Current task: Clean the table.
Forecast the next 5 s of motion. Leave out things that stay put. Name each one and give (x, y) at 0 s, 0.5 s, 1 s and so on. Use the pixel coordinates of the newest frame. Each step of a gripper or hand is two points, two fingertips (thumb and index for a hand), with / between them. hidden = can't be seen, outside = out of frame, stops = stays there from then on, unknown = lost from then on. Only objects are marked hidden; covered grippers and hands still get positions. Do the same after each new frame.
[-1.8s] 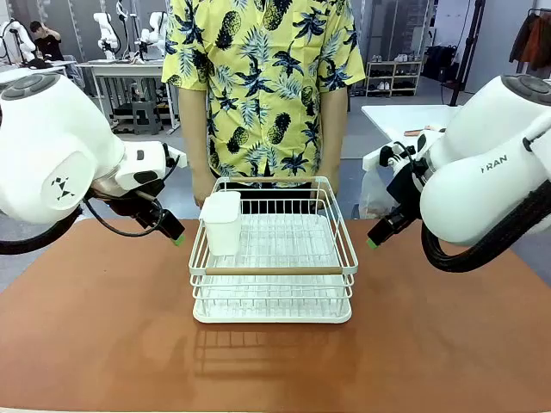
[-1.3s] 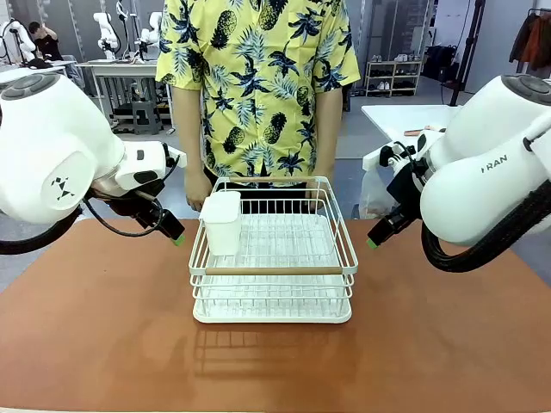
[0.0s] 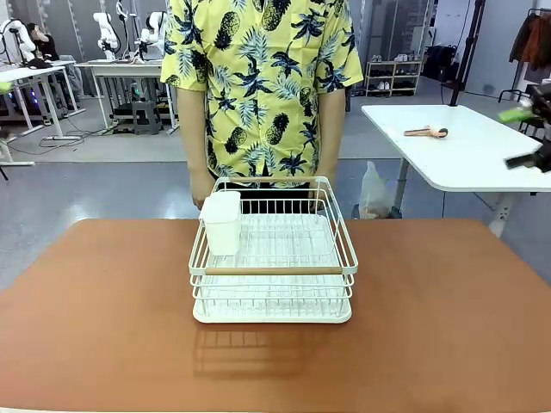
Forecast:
pink lint roller: (429, 132) (429, 132) (429, 132) (429, 132) (429, 132) (429, 132) (429, 132) (430, 131) (446, 102) (414, 104) (342, 120)
hand on the left: (211, 202)/(204, 210) (211, 202)/(204, 210) (210, 203)/(203, 211) (208, 206)/(201, 214) (218, 204)/(212, 212) (267, 199)/(260, 208) (321, 190)/(312, 199) (335, 179)/(327, 187) (318, 181)/(309, 189) (306, 170)/(299, 178) (279, 155)/(273, 162)
hand on the right: (313, 202)/(317, 211) (313, 202)/(317, 211) (312, 201)/(316, 210) (305, 192)/(309, 199) (309, 178)/(313, 184) (356, 148)/(363, 151) (402, 123)/(412, 123) (409, 129)/(418, 130) (433, 105)/(440, 108) (403, 106)/(405, 114) (336, 113)/(333, 125)
robot's left gripper: (13, 91)/(15, 134) outside outside stops
robot's right gripper: (499, 161)/(496, 119) (542, 185)/(537, 142) outside outside stops

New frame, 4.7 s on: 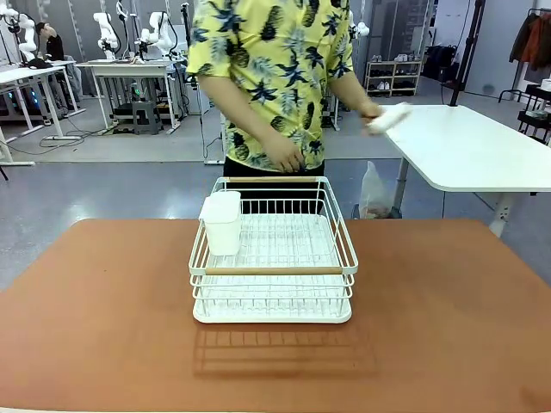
pink lint roller: (386, 118) (313, 121) (241, 125) (182, 136) (143, 152) (143, 158) (133, 157) (122, 161) (117, 161) (111, 161) (110, 162)
hand on the left: (303, 163)/(297, 171) (263, 149)/(257, 157) (223, 135)/(217, 142) (178, 136)/(171, 148) (141, 147)/(133, 166) (143, 154)/(134, 174) (132, 153)/(124, 174) (121, 156)/(114, 176) (116, 156)/(109, 176) (110, 155)/(103, 176) (109, 156)/(102, 177)
hand on the right: (376, 116)/(375, 127) (309, 110)/(305, 123) (241, 105)/(235, 119) (274, 143)/(270, 155) (354, 198)/(354, 206) (352, 200)/(354, 209) (339, 204)/(342, 212) (321, 202)/(324, 211) (325, 201)/(328, 209) (329, 200)/(331, 208) (330, 199)/(333, 208)
robot's left gripper: outside outside outside outside outside outside outside (14, 101)/outside (42, 117)/(20, 163) (75, 127)/(58, 171) (88, 137)/(71, 180)

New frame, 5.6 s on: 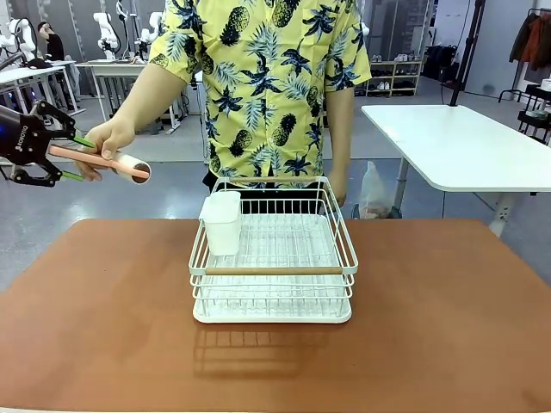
white wire dish rack: (272, 256) (272, 256) (272, 256) (272, 256) (272, 256) (272, 250) (274, 231) (286, 203) (303, 178) (308, 157) (295, 142)
pink lint roller: (108, 163) (108, 166) (106, 165) (108, 167) (108, 167) (108, 167) (108, 167) (103, 168) (91, 172) (96, 182) (124, 200)
hand on the left: (107, 158)/(101, 179) (106, 161)/(102, 182) (96, 168)/(85, 187) (208, 199)/(201, 207) (205, 203)/(200, 213) (208, 197)/(200, 210) (211, 178)/(203, 194) (223, 165)/(216, 179) (240, 154)/(233, 168) (246, 143)/(240, 158) (237, 131)/(232, 150)
hand on the right: (331, 199)/(334, 207) (331, 199)/(334, 207) (331, 199)/(334, 207) (329, 200)/(332, 209) (338, 205)/(342, 215) (328, 201)/(339, 213) (317, 186)/(335, 196) (330, 176)/(347, 185) (348, 168)/(361, 175) (348, 158)/(358, 165) (319, 146)/(328, 153)
robot's left gripper: (92, 150)/(83, 174) (90, 160)/(89, 162) (89, 155)/(86, 165) (91, 156)/(88, 166) (91, 156)/(88, 166) (91, 156)/(88, 166) (91, 156)/(88, 166) (91, 156)/(88, 166) (89, 158)/(85, 168) (71, 153)/(63, 159) (114, 183)/(108, 187)

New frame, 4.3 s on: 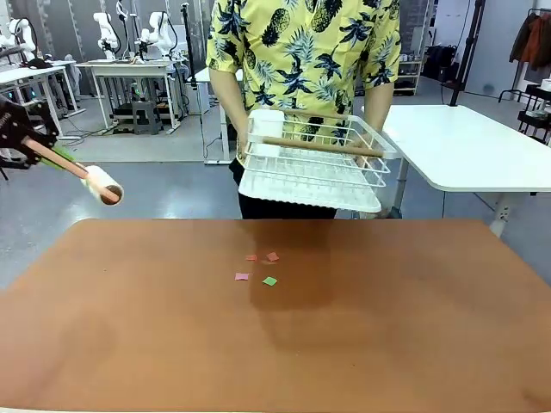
white wire dish rack: (313, 163) (300, 148) (262, 139) (243, 135) (248, 134) (254, 135) (258, 137) stops
pink lint roller: (84, 175) (113, 193) (123, 199) (145, 211) (179, 226) (205, 235) (209, 246) (218, 253) (255, 258) (299, 264) (291, 241)
green paper scrap: (269, 281) (269, 281) (269, 281) (269, 281) (269, 281) (269, 281) (269, 281) (269, 281) (288, 277) (312, 272) (304, 249)
hand on the left: (250, 148)/(244, 162) (240, 136)/(236, 153) (211, 127)/(206, 142) (196, 122)/(191, 134) (202, 119)/(197, 132) (210, 119)/(205, 132) (215, 119)/(209, 132) stops
hand on the right: (359, 163)/(370, 169) (331, 151)/(340, 158) (293, 138)/(302, 145) (278, 130)/(288, 137) (285, 129)/(295, 136) (293, 130)/(303, 138) stops
robot's left gripper: (69, 159)/(62, 167) (104, 177)/(97, 181) (113, 182)/(107, 186) (129, 192)/(122, 196) (174, 214)/(169, 218) (196, 220)/(191, 224) (199, 231)/(193, 235) (209, 239)/(204, 243) (227, 240)/(221, 244) (288, 247)/(282, 252) (289, 245)/(283, 250)

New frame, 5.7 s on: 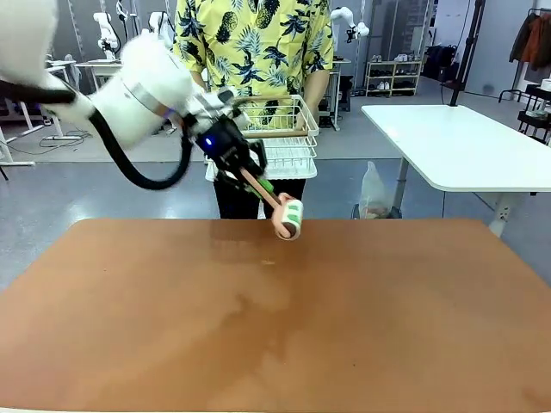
white wire dish rack: (261, 140) (260, 145) (252, 142) (259, 142) (270, 145) (255, 157) (260, 192) (265, 227) (267, 252) (264, 258) (266, 258)
pink lint roller: (280, 208) (128, 188) (65, 191) (65, 189) (65, 189) (65, 189) (65, 189) (65, 189) (65, 189) (66, 188) (80, 181)
green paper scrap: (294, 218) (136, 204) (73, 207) (72, 206) (72, 206) (72, 206) (72, 206) (72, 206) (72, 206) (74, 205) (77, 203)
hand on the left: (213, 120)/(209, 133) (214, 122)/(208, 135) (211, 121)/(206, 134) (217, 120)/(212, 133) (226, 121)/(220, 134) (231, 121)/(225, 134) (220, 152)/(212, 166) (210, 182)/(200, 197) (203, 204)/(192, 219) (208, 202)/(198, 214) (223, 191)/(215, 199)
hand on the right: (297, 131)/(307, 139) (294, 135)/(306, 143) (293, 133)/(304, 141) (297, 132)/(307, 140) (307, 136)/(317, 144) (308, 143)/(314, 155) (316, 168)/(325, 178) (323, 192)/(337, 201) (325, 211)/(342, 221) (328, 208)/(339, 219) (341, 198)/(340, 205)
robot's left gripper: (269, 191)/(262, 195) (133, 168)/(124, 171) (60, 170)/(50, 172) (59, 168)/(50, 170) (59, 168)/(50, 170) (59, 168)/(50, 170) (59, 168)/(50, 170) (59, 168)/(50, 170) (59, 168)/(50, 170) (59, 168)/(50, 170) (70, 159)/(59, 161)

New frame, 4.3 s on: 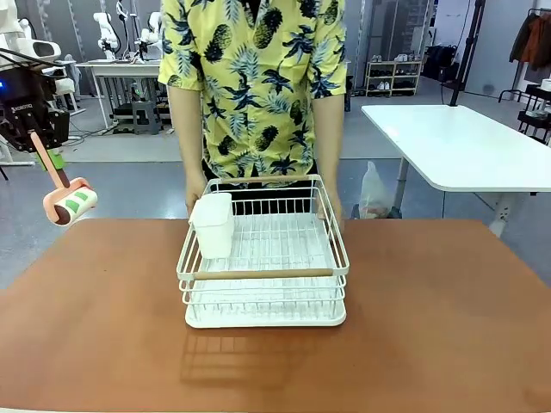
pink lint roller: (65, 189) (68, 187) (98, 171) (112, 178) (115, 199) (121, 207) (124, 215) (124, 220) (122, 227) (123, 232) (123, 232)
red paper scrap: hidden hidden (96, 179) (99, 191) (103, 211) (109, 219) (112, 227) (111, 229) (108, 221) stops
hand on the left: (202, 210)/(192, 224) (216, 191)/(208, 199) (233, 191)/(227, 199) (229, 191)/(223, 199) (211, 190)/(204, 198) (205, 193)/(199, 201) (201, 196)/(196, 205) (202, 197)/(196, 206) stops
hand on the right: (321, 217)/(340, 231) (339, 195)/(337, 202) (344, 201)/(344, 210) (332, 201)/(333, 210) (309, 198)/(312, 206) (304, 196)/(307, 204) (300, 196)/(303, 205) (303, 197)/(306, 205) (306, 197)/(309, 206) stops
robot's left gripper: (59, 168)/(50, 170) (61, 168)/(52, 169) (93, 146)/(84, 149) (106, 165)/(103, 170) (109, 188)/(107, 193) (115, 195)/(113, 200) (117, 204)/(115, 209) (119, 199)/(111, 220) (112, 206)/(99, 228) (101, 200)/(80, 221) (102, 198)/(81, 218)

